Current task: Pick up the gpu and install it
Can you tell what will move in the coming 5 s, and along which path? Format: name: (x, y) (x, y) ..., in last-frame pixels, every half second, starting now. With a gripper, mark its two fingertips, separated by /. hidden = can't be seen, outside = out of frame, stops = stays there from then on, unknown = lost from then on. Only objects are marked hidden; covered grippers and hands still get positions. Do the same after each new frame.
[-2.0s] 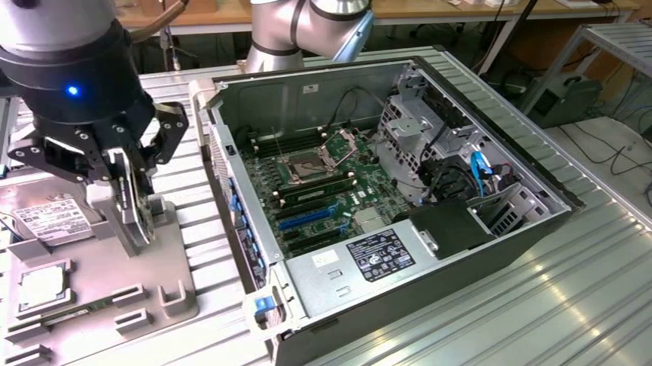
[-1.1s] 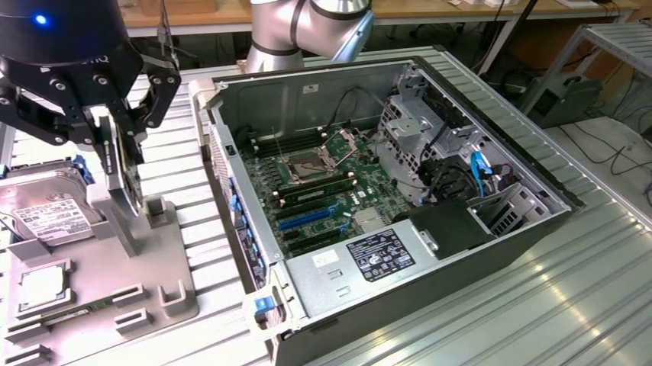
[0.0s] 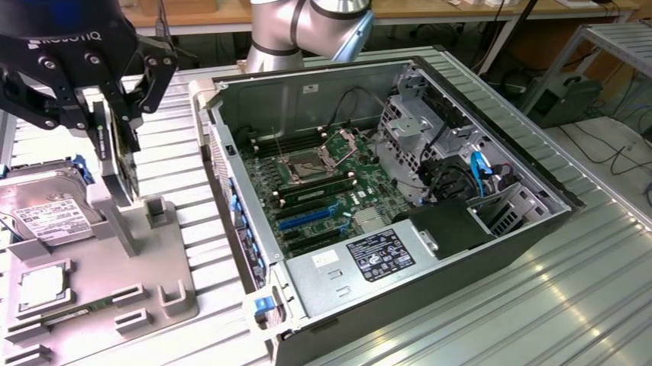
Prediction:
graphics card: (116, 151) (130, 147) (143, 143) (156, 140) (166, 138) (175, 137) (187, 135) (198, 133) (208, 131) (217, 130) (227, 128)
gripper: (131, 147)/(109, 151) (143, 145)/(121, 149) (157, 142)/(136, 146) (169, 140)/(148, 144) (178, 138)/(158, 143) (187, 137)/(167, 141) (197, 135)/(177, 139) (206, 134)/(187, 137) (215, 132)/(196, 136) (224, 133)/(206, 137) (230, 133)/(212, 136)

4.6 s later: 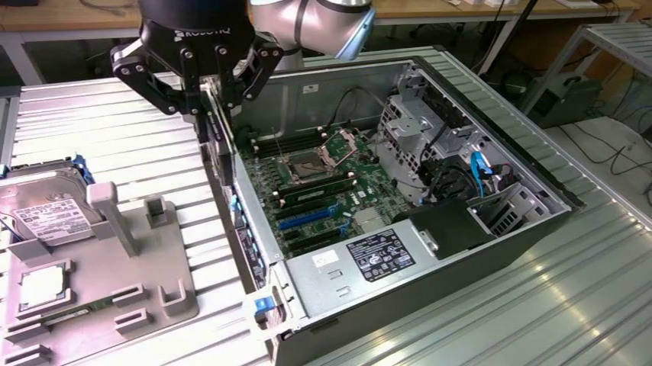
graphics card: (219, 129) (229, 128) (239, 126) (249, 124) (259, 123) (269, 121) (279, 120) (290, 117) (300, 115) (309, 114) (317, 113)
gripper: (226, 133)/(207, 137) (231, 132)/(213, 136) (240, 131)/(222, 134) (251, 129)/(233, 132) (260, 127)/(243, 131) (270, 126)/(253, 129) (281, 124)/(264, 127) (289, 122)/(273, 125) (299, 120)/(283, 123) (307, 119)/(292, 122) (315, 117)/(300, 120)

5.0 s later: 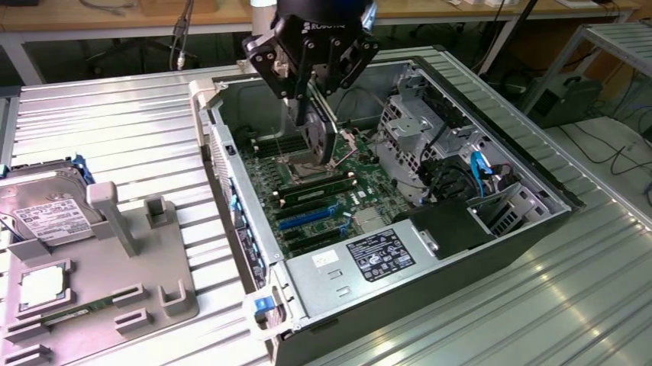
graphics card: (317, 113) (328, 112) (337, 110) (346, 108) (354, 106) (362, 104) (367, 103) stops
gripper: (315, 117)/(300, 120) (327, 115)/(313, 118) (335, 114)/(321, 117) (346, 112)/(332, 115) (353, 111)/(340, 113) (362, 109)/(348, 112) (370, 108)/(357, 110) stops

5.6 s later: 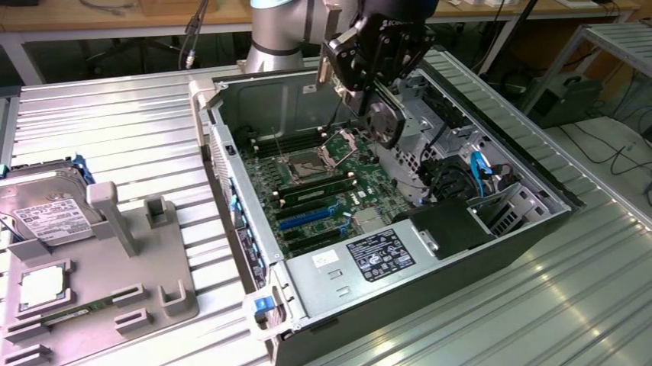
graphics card: (371, 102) (369, 101) (366, 100) (363, 99) (361, 99) (358, 97) (356, 97) (354, 96) stops

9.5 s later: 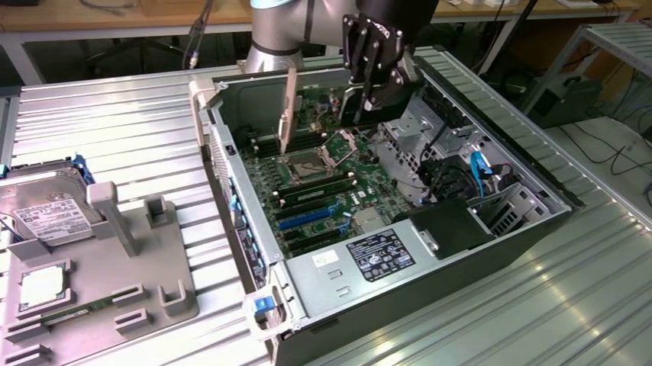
graphics card: (346, 106) (346, 110) (345, 112) (345, 112) (345, 114) (345, 115) (344, 117) (343, 119) (343, 120) (342, 122) (340, 125)
gripper: (355, 110)/(361, 120) (354, 114)/(360, 124) (354, 114)/(360, 124) (354, 114)/(360, 124) (353, 116)/(360, 126) (352, 118)/(359, 128) (352, 119)/(359, 129) (351, 121)/(359, 131) stops

